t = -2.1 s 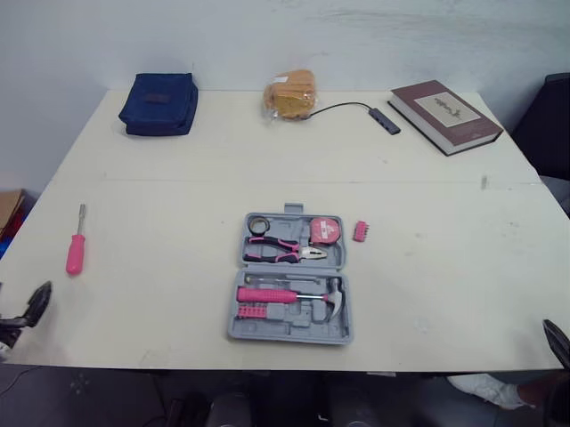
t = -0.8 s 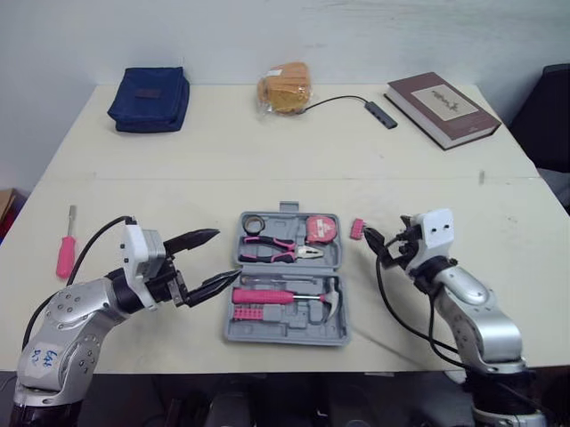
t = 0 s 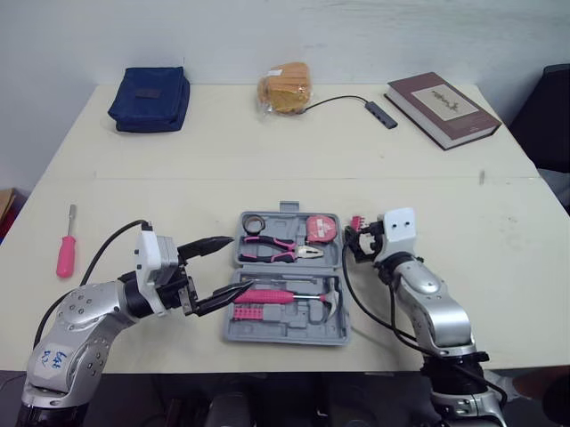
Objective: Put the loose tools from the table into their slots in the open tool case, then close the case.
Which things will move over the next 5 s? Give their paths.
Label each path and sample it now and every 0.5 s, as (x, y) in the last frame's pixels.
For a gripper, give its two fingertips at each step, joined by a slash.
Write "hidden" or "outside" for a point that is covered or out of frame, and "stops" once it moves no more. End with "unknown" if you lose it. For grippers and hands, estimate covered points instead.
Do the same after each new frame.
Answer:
pink bit holder: (356, 225) (355, 225) (352, 224) (355, 223) (345, 240) (314, 287) (297, 316) (295, 315) stops
left gripper: (234, 238)/(254, 282) (234, 239)/(254, 283) (237, 238)/(255, 282) (246, 248)/(259, 296) (251, 261)/(259, 313) (248, 273)/(252, 329) (249, 279)/(249, 336) (247, 276)/(248, 332) stops
right gripper: (346, 227)/(376, 222) (350, 235)/(376, 230) (341, 232)/(367, 227) (346, 228)/(365, 224) (340, 245)/(351, 238) (312, 295)/(317, 279) (294, 324)/(296, 304) (293, 323)/(295, 304) (291, 326)/(293, 302) (287, 339)/(286, 293) (295, 317)/(292, 283)

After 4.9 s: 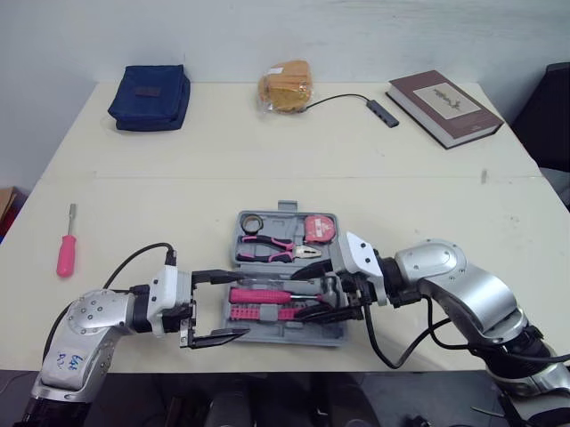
pink-handled screwdriver: (68, 244) (68, 244) (68, 244) (71, 242) (68, 244) (70, 243) (75, 235) (81, 227) (103, 228) (189, 267) (274, 306)
left gripper: (245, 276)/(251, 331) (240, 276)/(246, 330) (220, 269)/(231, 318) (37, 282)/(81, 284) (0, 290)/(12, 292) (2, 261)/(43, 255) (26, 249)/(66, 242) (56, 244)/(82, 240) (95, 245)/(109, 245) (172, 271)/(179, 283) (248, 297)/(250, 321)
right gripper: (294, 318)/(290, 277) (302, 312)/(301, 308) (300, 308)/(298, 302) (452, 272)/(478, 245) (527, 278)/(558, 257) (467, 250)/(500, 222) (423, 247)/(453, 211) (392, 253)/(416, 211) (368, 262)/(388, 214) (380, 280)/(397, 231) (392, 299)/(405, 247)

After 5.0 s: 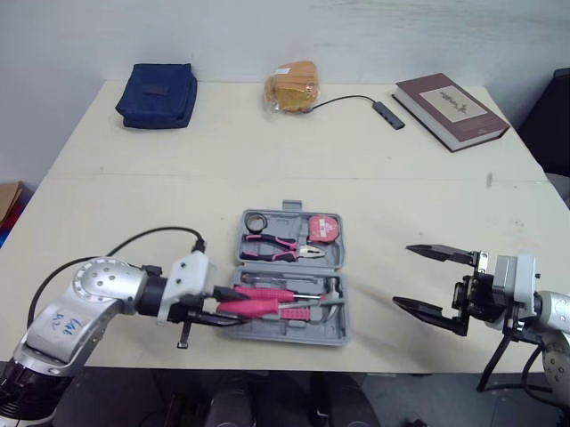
pink bit holder: (296, 313) (297, 313) (297, 312) (297, 312) (297, 312) (297, 312) (297, 312) (296, 312) (295, 309) (293, 292) (294, 292)
pink-handled screwdriver: (274, 306) (279, 318) (282, 326) (281, 326) (281, 326) (281, 326) (281, 327) (281, 327) (281, 322) (279, 303) (279, 303)
grey plastic tool case: (289, 278) (290, 277) (291, 277) (289, 277) (290, 277) (290, 277) (290, 278) (289, 278) (289, 274) (290, 259) (292, 259)
left gripper: (248, 297)/(250, 321) (259, 308)/(258, 329) (270, 304)/(268, 334) (279, 298)/(277, 332) (278, 316)/(277, 320) (253, 284)/(253, 288) (228, 252)/(229, 256) (227, 249)/(228, 253) (241, 255)/(241, 258) (249, 240)/(249, 244) (222, 222)/(238, 239)
right gripper: (392, 299)/(405, 247) (386, 318)/(395, 266) (382, 331)/(390, 278) (385, 335)/(394, 282) (390, 331)/(400, 284) (392, 301)/(399, 272) (394, 272)/(398, 259) (369, 268)/(371, 263) (348, 266)/(349, 261) (345, 251)/(346, 246) (371, 246)/(389, 232)

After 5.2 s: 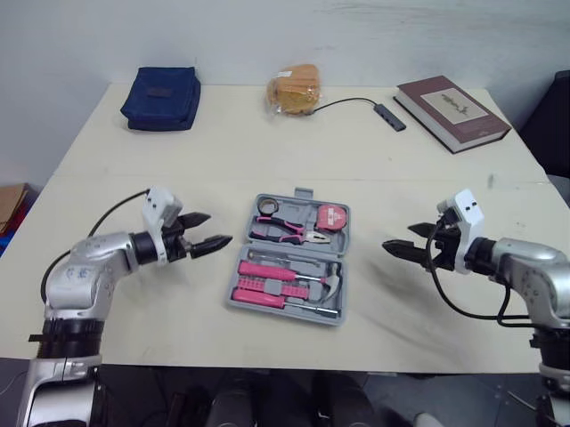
pink-handled screwdriver: (280, 303) (280, 303) (279, 302) (279, 300) (286, 300) (291, 303) hidden hidden hidden hidden hidden
grey plastic tool case: (292, 259) (290, 259) (290, 257) (289, 254) (295, 256) (298, 267) (297, 282) (301, 283) (299, 278) stops
left gripper: (211, 215)/(233, 237) (240, 214)/(253, 217) (247, 224)/(257, 219) (254, 225)/(263, 220) (249, 225)/(256, 224) (239, 232)/(245, 241) (162, 235)/(183, 253) (253, 211)/(254, 214) (248, 245)/(249, 249) (252, 271)/(253, 275) (294, 262)/(294, 266)
right gripper: (382, 245)/(407, 227) (339, 231)/(353, 231) (339, 238)/(351, 239) (336, 231)/(345, 233) (344, 233)/(351, 233) (353, 247)/(362, 240) (411, 308)/(427, 282) (348, 338)/(349, 333) (344, 305)/(345, 300) (342, 283)/(343, 279) (345, 307)/(347, 301)

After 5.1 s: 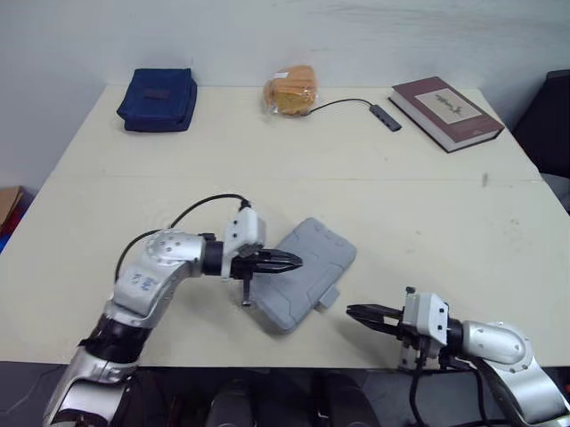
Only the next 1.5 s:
grey plastic tool case: (297, 275) (299, 275) (294, 275) (285, 274)
left gripper: (302, 260)/(302, 264) (314, 269)/(314, 272) (313, 270)/(313, 274) (308, 264)/(308, 268)
right gripper: (346, 312)/(347, 306) (329, 305)/(330, 301) (318, 302)/(319, 298) (315, 290)/(317, 286)

